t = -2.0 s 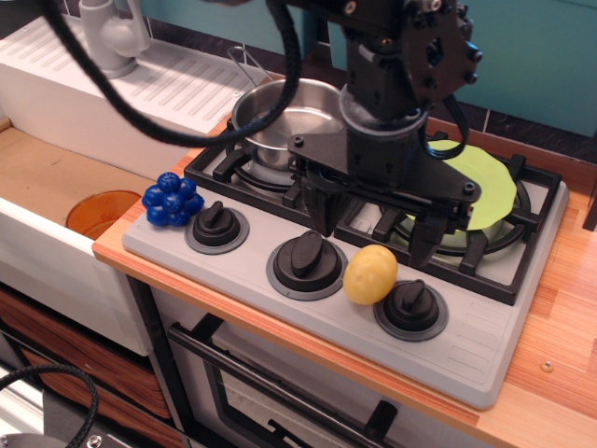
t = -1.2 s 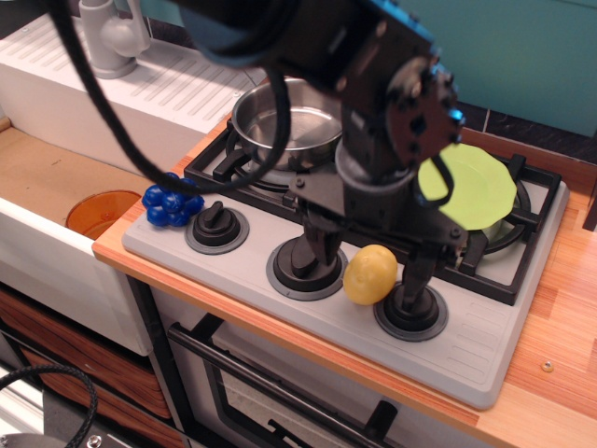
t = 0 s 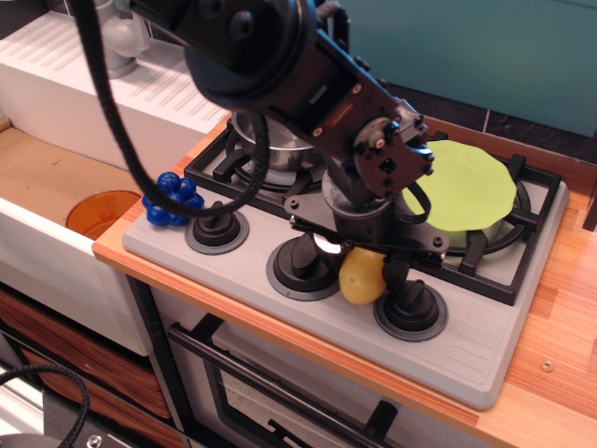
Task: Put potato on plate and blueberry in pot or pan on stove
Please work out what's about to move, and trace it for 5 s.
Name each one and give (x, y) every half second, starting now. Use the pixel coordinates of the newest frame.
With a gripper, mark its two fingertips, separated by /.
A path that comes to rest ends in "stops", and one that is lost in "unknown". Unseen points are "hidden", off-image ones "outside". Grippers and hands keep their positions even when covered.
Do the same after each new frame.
yellow toy potato: (365, 273) (366, 268) (402, 194) (458, 138) (467, 146) (454, 167) (440, 188) (453, 190) (467, 193) (477, 193) (477, 193)
black robot gripper: (339, 270)/(393, 288) (332, 266)/(400, 285) (366, 193)/(439, 212) (424, 138)/(492, 155) (434, 142)/(500, 158) (417, 153)/(491, 171) (399, 164)/(482, 185) (337, 143)/(418, 166) (275, 121)/(353, 147) (214, 127)/(285, 158) (177, 139)/(243, 169)

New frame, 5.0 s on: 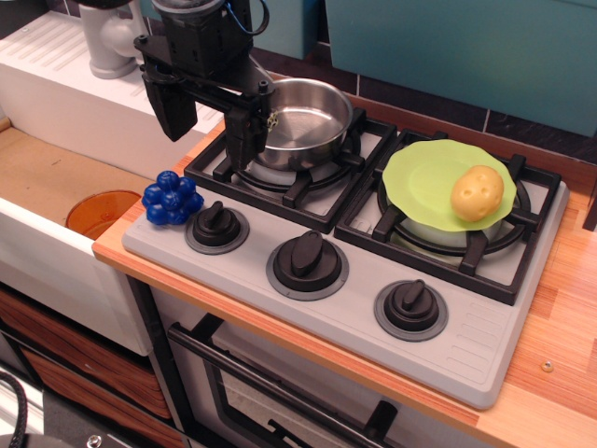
blue toy blueberry cluster: (173, 199) (173, 199) (173, 199) (173, 199) (173, 199) (165, 197) (164, 195) (188, 139) (235, 91) (273, 97) (285, 126)
black robot gripper: (177, 139)/(243, 169) (176, 138)/(240, 168) (163, 126)/(221, 160) (156, 139)/(212, 173) (143, 162)/(194, 196) (140, 187)/(188, 215) (143, 189)/(189, 216) (164, 136)/(219, 166) (209, 90)/(266, 119) (244, 86)/(301, 114) (251, 101)/(313, 130)

